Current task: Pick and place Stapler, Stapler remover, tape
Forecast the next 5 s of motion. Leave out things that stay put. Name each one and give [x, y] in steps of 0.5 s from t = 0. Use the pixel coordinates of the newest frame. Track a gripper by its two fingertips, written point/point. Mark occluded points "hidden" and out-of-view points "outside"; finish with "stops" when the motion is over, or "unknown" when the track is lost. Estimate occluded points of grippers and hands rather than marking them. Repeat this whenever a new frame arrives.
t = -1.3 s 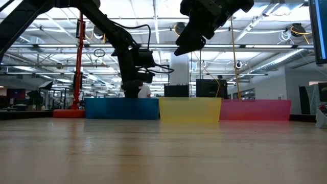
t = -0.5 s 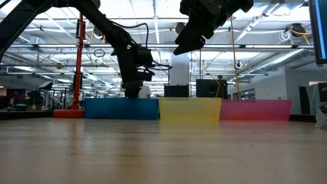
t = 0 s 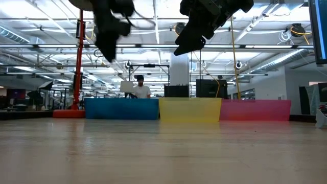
robot's left gripper: [111, 64]/[114, 62] [70, 15]/[70, 4] [56, 16]/[55, 3] outside outside outside outside outside outside outside outside
robot's right gripper: [176, 44]/[176, 54] [174, 42]/[176, 53] outside/[194, 18] outside outside [259, 1]/[250, 19] [265, 4]/[256, 23] [265, 3]/[256, 23] outside/[255, 20] outside/[254, 18] outside/[254, 16]

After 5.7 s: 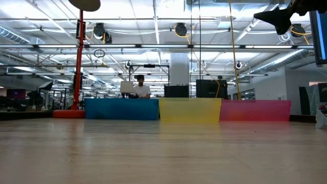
small yellow stapler: hidden hidden [57, 48] [130, 76] [143, 94] hidden hidden hidden hidden hidden hidden
robot's left gripper: outside outside [58, 55]/[62, 52] [141, 74]/[144, 73] [147, 96]/[149, 96] [144, 104]/[146, 104] [142, 108]/[146, 108] [134, 97]/[142, 96] [130, 38]/[137, 32] [100, 29]/[100, 12] [91, 46]/[88, 30]
robot's right gripper: outside/[254, 16] outside/[254, 16] outside/[254, 16] outside/[254, 16] outside/[254, 16] outside/[254, 16] outside/[254, 16] outside/[254, 15] outside outside outside

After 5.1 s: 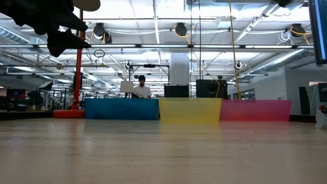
small yellow stapler: hidden hidden hidden hidden hidden hidden hidden hidden hidden [228, 76] [195, 48]
robot's left gripper: [91, 46]/[88, 30] [91, 47]/[88, 31] [90, 47]/[87, 31] [88, 46]/[83, 29] [88, 46]/[83, 29] [88, 46]/[83, 28] [88, 46]/[84, 28] [88, 45]/[84, 27] [92, 37]/[88, 16] [107, 11]/outside [132, 25]/[131, 3]
robot's right gripper: outside/[281, 5] outside outside outside outside outside outside outside outside [255, 96]/[252, 95] [183, 37]/[182, 39]

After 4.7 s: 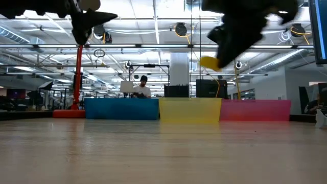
small yellow stapler: [211, 63] [184, 38] [162, 18] [160, 16] [158, 15] [152, 28] [133, 67] [140, 88] [146, 97] hidden hidden
robot's left gripper: [116, 15]/outside [145, 21]/[147, 2] [157, 26]/[162, 12] [159, 26]/[163, 12] [163, 17]/[164, 10] [158, 26]/[159, 22] [134, 66]/[136, 65] [145, 87]/[147, 87] [147, 101]/[149, 101] [144, 109]/[146, 109] [143, 103]/[149, 103]
robot's right gripper: [221, 71]/[219, 71] [172, 28]/[172, 30] [165, 21]/[165, 23] [163, 17]/[163, 19] [163, 17]/[163, 19] [172, 25]/[170, 36] [190, 44]/[187, 56] [190, 47]/[187, 56] [191, 49]/[188, 58] [192, 49]/[188, 58] [197, 52]/[194, 61]

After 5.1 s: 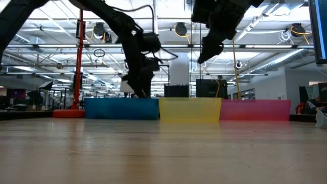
robot's left gripper: [142, 98]/[149, 97] [144, 60]/[150, 56] [146, 36]/[147, 25] [126, 18]/[123, 3] [121, 19]/[118, 4] [120, 21]/[117, 6] stops
robot's right gripper: [201, 52]/[198, 61] [284, 39]/[285, 53] outside outside outside outside outside outside outside outside outside

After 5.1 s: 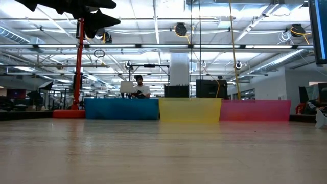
small green stapler: hidden hidden hidden [266, 39] [208, 10] [204, 7] [205, 5] [204, 9] [204, 10] [180, 40] [156, 70]
robot's left gripper: [120, 22]/[117, 7] [120, 22]/[117, 7] [121, 19]/[118, 4] [133, 6]/outside [157, 10]/outside [188, 19]/outside [203, 20]/outside [204, 19]/outside [204, 13]/[205, 5] [194, 27]/[195, 21] [141, 68]/[143, 66]
robot's right gripper: outside outside outside [258, 44]/[261, 49] [207, 11]/[207, 16] [203, 6]/[202, 11] [203, 7]/[203, 12] [202, 10]/[202, 15] [202, 11]/[202, 16] [202, 7]/[202, 18] [201, 6]/[200, 24]

